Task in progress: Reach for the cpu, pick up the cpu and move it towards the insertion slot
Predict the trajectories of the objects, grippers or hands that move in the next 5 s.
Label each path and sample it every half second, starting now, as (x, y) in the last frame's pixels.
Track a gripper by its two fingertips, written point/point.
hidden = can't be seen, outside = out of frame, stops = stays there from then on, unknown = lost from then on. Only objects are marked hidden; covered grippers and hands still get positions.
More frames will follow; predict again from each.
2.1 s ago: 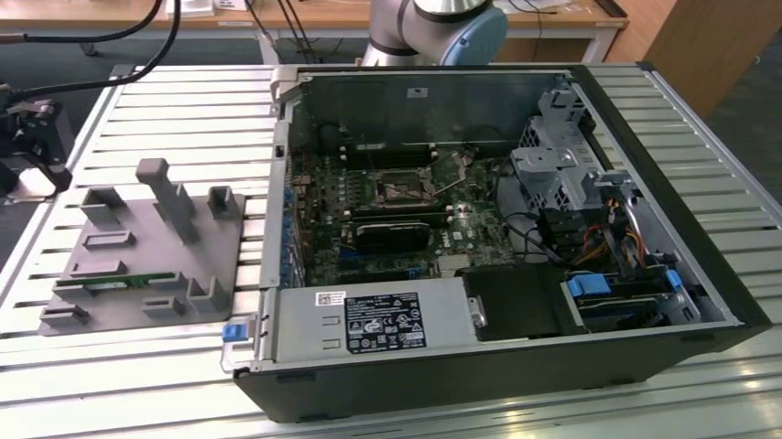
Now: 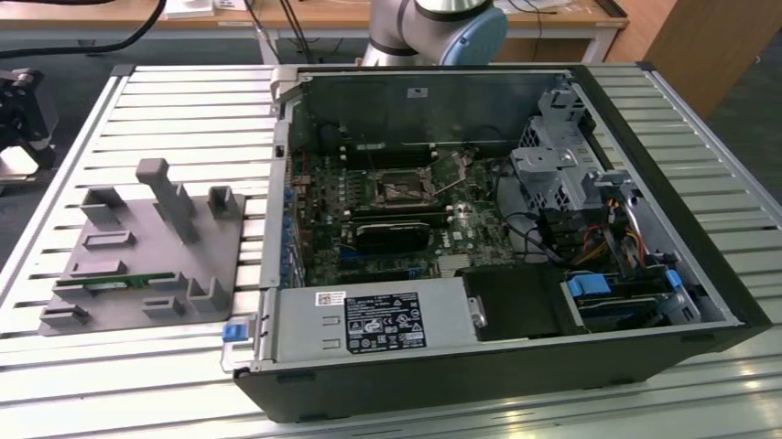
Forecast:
silver square CPU: (13, 163) (7, 156) (3, 148) (0, 143) hidden hidden hidden hidden hidden (14, 110) (23, 110)
black two-finger gripper: (0, 163)/(46, 161) (0, 156)/(40, 154) (0, 148)/(33, 145) (0, 137)/(23, 134) (0, 122)/(12, 120) (0, 118)/(16, 115) (0, 116)/(23, 113) (0, 113)/(31, 111) (0, 111)/(38, 109) (0, 110)/(48, 107) (1, 110)/(57, 107)

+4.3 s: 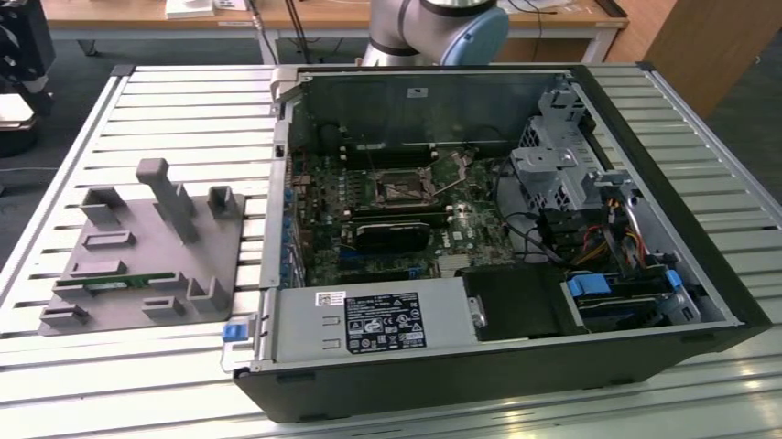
silver square CPU: (9, 111) (20, 110) (28, 110) (37, 110) (47, 110) (59, 110) (71, 110) (81, 109) (92, 109) (97, 109) (103, 108)
black two-finger gripper: (0, 110)/(43, 107) (1, 110)/(54, 107) (2, 110)/(62, 107) (11, 110)/(71, 107) (21, 110)/(82, 107) (33, 110)/(93, 107) (45, 110)/(105, 107) (55, 110)/(115, 107) (65, 110)/(125, 107) (70, 110)/(129, 107) (76, 110)/(135, 107)

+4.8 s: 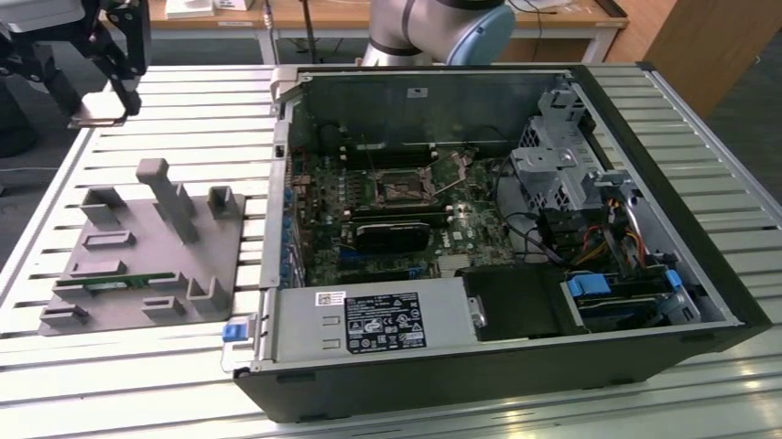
silver square CPU: (100, 109) (108, 108) (116, 108) (125, 107) (135, 107) (147, 107) (160, 106) (173, 105) (186, 105) (200, 103) (215, 102)
black two-finger gripper: (73, 110)/(132, 107) (81, 109)/(140, 107) (89, 109)/(148, 107) (97, 109)/(155, 107) (107, 108)/(165, 107) (120, 108)/(178, 107) (133, 108)/(190, 107) (146, 108)/(203, 106) (159, 107)/(215, 106) (173, 105)/(229, 104) (188, 104)/(243, 102)

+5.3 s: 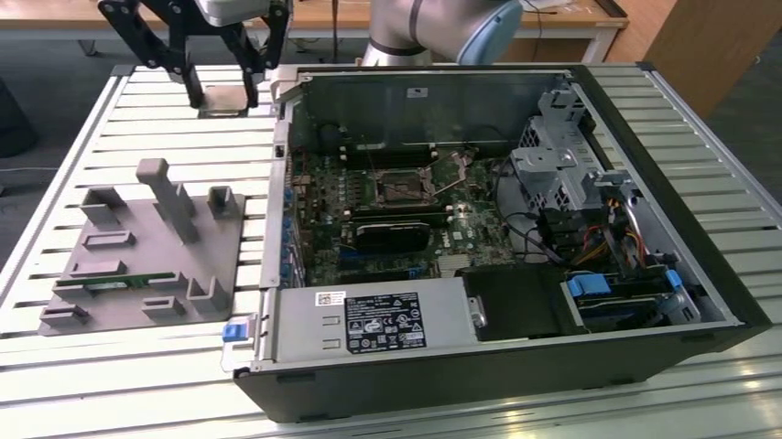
silver square CPU: (224, 101) (235, 98) (247, 95) (258, 91) (278, 90) (301, 88) (317, 87) (334, 86) (347, 84) (356, 82) (365, 80)
black two-finger gripper: (197, 102)/(252, 101) (208, 100)/(263, 99) (220, 96)/(275, 95) (231, 94)/(286, 93) (251, 92)/(305, 91) (275, 90)/(328, 89) (291, 90)/(343, 89) (308, 89)/(359, 88) (321, 88)/(373, 87) (331, 86)/(381, 84) (340, 83)/(390, 82)

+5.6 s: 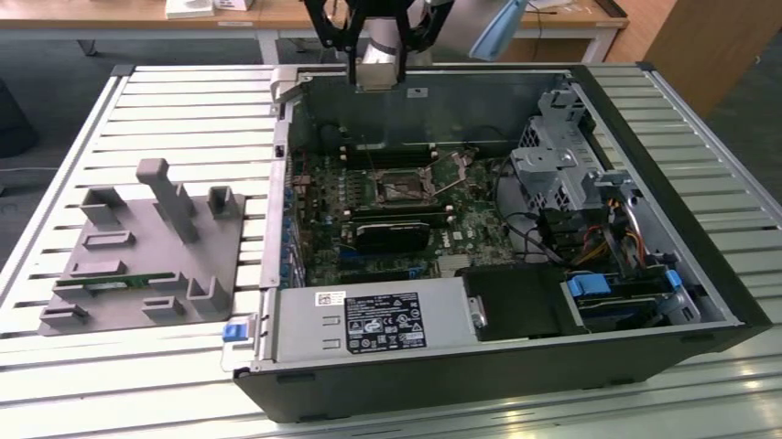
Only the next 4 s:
silver square CPU: (376, 77) (385, 72) (394, 68) (403, 63) (411, 59) (416, 58) (420, 56) stops
black two-finger gripper: (352, 80)/(401, 79) (362, 76)/(409, 75) (371, 71)/(418, 70) (381, 67)/(427, 66) (389, 63)/(435, 62) (394, 61)/(439, 59) (398, 60)/(444, 59) stops

